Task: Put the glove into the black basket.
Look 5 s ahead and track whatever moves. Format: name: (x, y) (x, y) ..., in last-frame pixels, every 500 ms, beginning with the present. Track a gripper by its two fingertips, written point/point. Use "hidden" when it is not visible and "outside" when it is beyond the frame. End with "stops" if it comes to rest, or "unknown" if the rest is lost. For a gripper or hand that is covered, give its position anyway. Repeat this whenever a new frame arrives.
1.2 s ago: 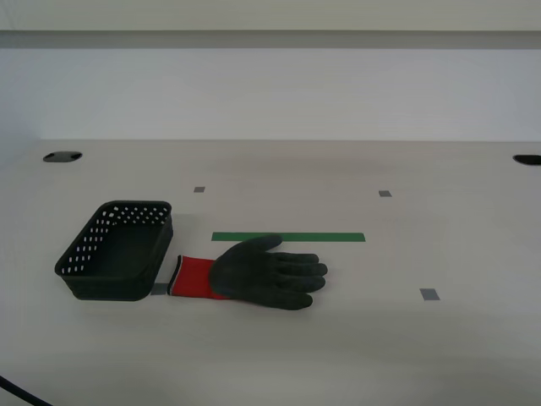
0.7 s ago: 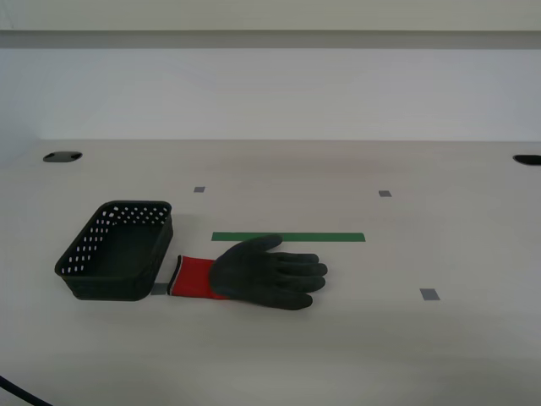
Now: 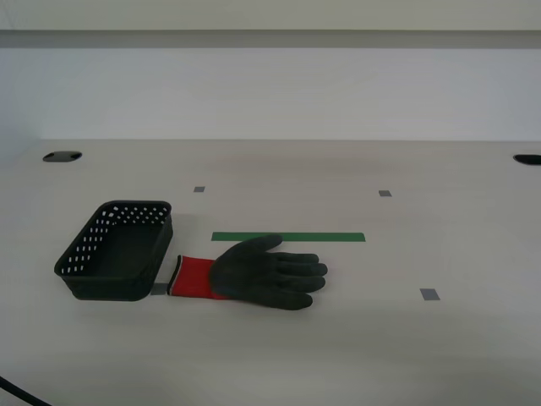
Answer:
dark work glove with red cuff: (249, 274) (249, 274) (249, 274) (249, 274) (249, 274) (249, 274) (249, 274) (249, 274) (249, 274) (249, 268) (254, 228)
robot's left gripper: outside outside (174, 8)/(174, 8) (235, 151)/(235, 151) (274, 210)/(274, 210) (287, 234)/(287, 234) (264, 223)/(276, 235) (259, 233)/(271, 245) (256, 240)/(269, 252) (261, 249)/(261, 249) (269, 205)/(269, 205)

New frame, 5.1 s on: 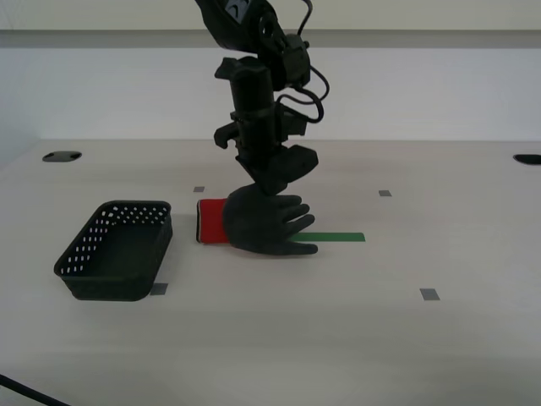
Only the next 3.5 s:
dark work glove with red cuff: (254, 221) (197, 191) (132, 184) (115, 229) (117, 239) stops
robot's left gripper: (269, 191)/(269, 191) (227, 129)/(227, 129) (147, 144)/(147, 144) (115, 200)/(115, 200) (123, 217)/(127, 218) (107, 197)/(130, 199) (104, 160)/(104, 160) (104, 160)/(104, 160)

